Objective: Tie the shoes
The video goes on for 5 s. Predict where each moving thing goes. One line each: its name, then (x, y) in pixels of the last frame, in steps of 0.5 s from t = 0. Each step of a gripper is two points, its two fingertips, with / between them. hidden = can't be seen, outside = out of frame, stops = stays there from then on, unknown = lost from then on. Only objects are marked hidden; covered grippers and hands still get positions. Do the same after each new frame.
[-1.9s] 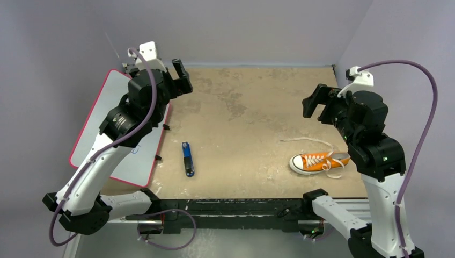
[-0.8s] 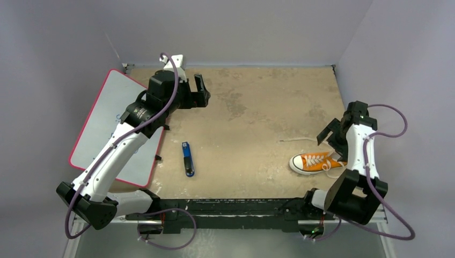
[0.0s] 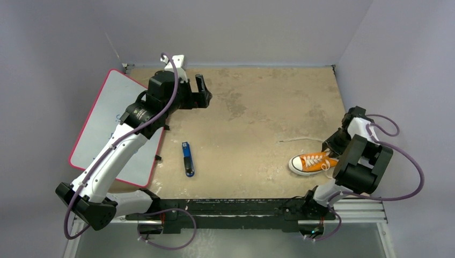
orange sneaker: (318, 163) (282, 157) (246, 149) (246, 149) (246, 149) (246, 150) (243, 147) (242, 147) (241, 149) stops
white shoelace: (317, 155) (286, 150) (254, 145) (254, 148) (254, 150) (255, 151) (245, 149) (241, 150) (240, 152) stops
robot's left gripper: (188, 94)/(211, 94) (190, 95)/(212, 95) (186, 104)/(208, 102) (185, 108)/(207, 105) (188, 113)/(209, 109) (182, 115)/(204, 111) (186, 115)/(207, 110) (189, 122)/(210, 118) (199, 151)/(216, 150) (210, 154)/(221, 156) (207, 159)/(208, 159)
robot's right gripper: (323, 153)/(327, 157) (288, 144)/(288, 144) (257, 137)/(257, 140) (257, 136)/(269, 136) (264, 133)/(266, 123) (256, 140)/(256, 130) (255, 141)/(255, 141) (255, 154)/(255, 154) (248, 152)/(259, 153) (259, 144)/(269, 145) (277, 152)/(277, 152)

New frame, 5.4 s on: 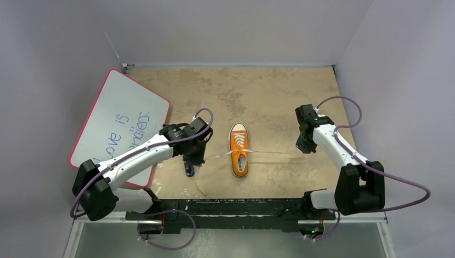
robot's left gripper: (200, 164)/(201, 165) (194, 160)/(209, 162) (198, 154)/(215, 156) (209, 152)/(226, 154) (221, 154)/(230, 158) (225, 154)/(232, 157) (220, 153)/(221, 153) (226, 148)/(226, 148) (232, 144)/(232, 144) stops
robot's right gripper: (305, 152)/(305, 152) (263, 145)/(274, 144) (244, 160)/(246, 159) (252, 156)/(252, 156) (250, 156)/(251, 156) (248, 156)/(249, 156) (245, 156)/(245, 156) (251, 149)/(264, 150) (283, 152)/(294, 163) (285, 156)/(296, 167) (278, 151)/(291, 156)

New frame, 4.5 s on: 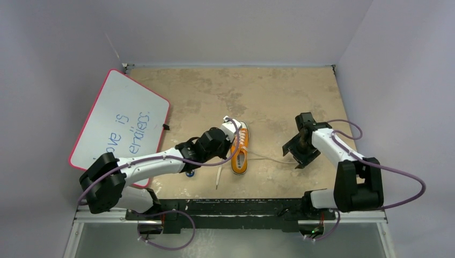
robot's left gripper: (231, 145)/(231, 145) (230, 144)/(231, 144) (229, 141)/(229, 142) (231, 143)/(232, 144) (233, 144)/(234, 144) (237, 147)/(237, 147) (240, 142)/(242, 145) (242, 142)/(245, 146) (243, 144)/(245, 147) (242, 143)/(246, 148) (246, 139)/(246, 139)
robot's right gripper: (285, 156)/(296, 167) (275, 150)/(289, 154) (260, 158)/(268, 146) (263, 156)/(264, 154) (259, 145)/(259, 145) (254, 144)/(254, 144) (253, 143)/(253, 143) (252, 143)/(252, 143) (253, 140)/(253, 140) (251, 142)/(251, 142) (251, 143)/(251, 143)

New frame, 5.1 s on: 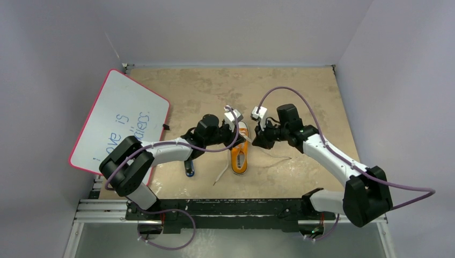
white shoelace: (244, 150) (243, 150) (242, 150) (238, 148) (234, 146) (231, 145) (230, 147) (229, 149) (229, 149) (228, 149) (232, 147)
robot's right gripper: (252, 143)/(253, 142) (271, 138)/(284, 144) (271, 146)/(278, 157) (272, 154)/(272, 154) (228, 99)/(228, 100) (254, 108)/(264, 112) (244, 164)/(250, 156) (222, 182)/(220, 170) (217, 186)/(212, 177) (215, 185)/(215, 185) (238, 163)/(238, 163)

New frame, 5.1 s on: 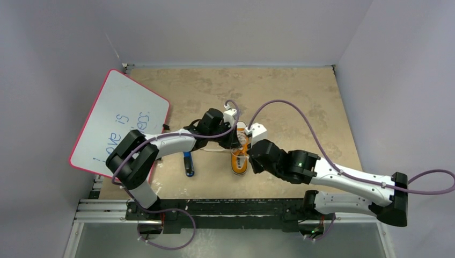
robot's right gripper: (250, 159)/(250, 159) (264, 129)/(264, 129) (259, 120)/(259, 120) (262, 125)/(262, 125) (258, 133)/(258, 133) (259, 121)/(259, 121) (271, 144)/(276, 146) (254, 152)/(259, 145) (252, 158)/(252, 158) (249, 126)/(249, 126) (248, 121)/(248, 121)

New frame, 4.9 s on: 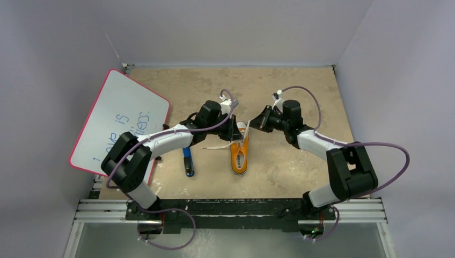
orange sneaker: (240, 148) (240, 148) (240, 148) (240, 148) (240, 148) (240, 148) (240, 148) (240, 148) (240, 148) (236, 156) (235, 158)
white shoelace: (235, 140) (235, 140) (234, 141) (233, 142) (232, 142) (232, 143) (232, 143) (231, 143) (231, 144) (228, 151) (227, 153)
robot's left gripper: (242, 137)/(243, 137) (243, 136)/(243, 137) (243, 136)/(243, 137) (241, 135)/(243, 136) (214, 131)/(225, 134) (230, 152)/(238, 153) (237, 152)/(239, 153) (234, 155)/(234, 155) (236, 155)/(237, 155) stops
robot's right gripper: (248, 123)/(248, 123) (247, 123)/(247, 123) (243, 131)/(243, 131) (241, 140)/(241, 140) (240, 140)/(240, 140) (240, 138)/(240, 138) (240, 138)/(240, 138) (242, 134)/(246, 136) (250, 139)/(263, 143) (238, 139)/(245, 144) (232, 148)/(236, 153)

